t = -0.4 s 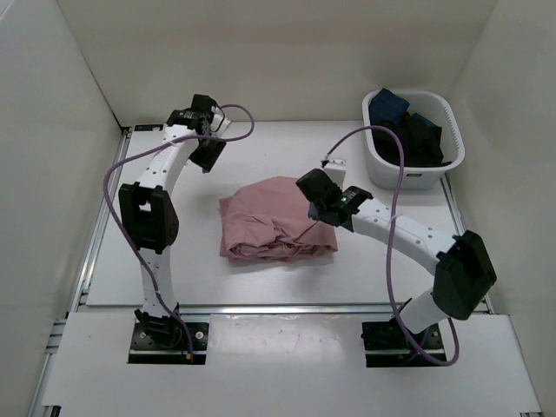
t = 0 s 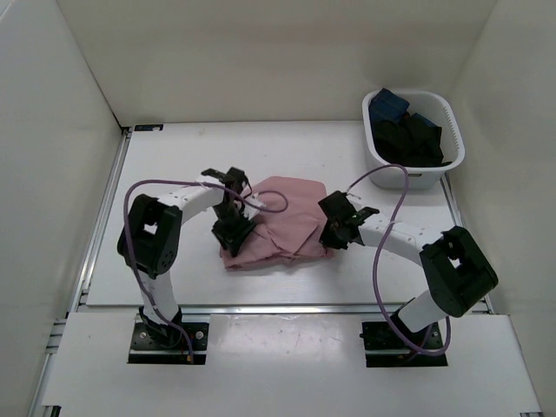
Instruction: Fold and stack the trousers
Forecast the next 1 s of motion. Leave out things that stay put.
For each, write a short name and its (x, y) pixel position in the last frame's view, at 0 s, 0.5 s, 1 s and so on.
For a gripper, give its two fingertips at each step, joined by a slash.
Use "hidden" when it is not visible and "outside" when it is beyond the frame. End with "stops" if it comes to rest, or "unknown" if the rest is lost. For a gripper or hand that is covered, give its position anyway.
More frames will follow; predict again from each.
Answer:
robot's left gripper: (228, 249)/(236, 255) (223, 233)/(235, 245) (126, 197)/(159, 202)
robot's right gripper: (325, 242)/(325, 242) (325, 236)/(336, 241) (380, 204)/(413, 219)

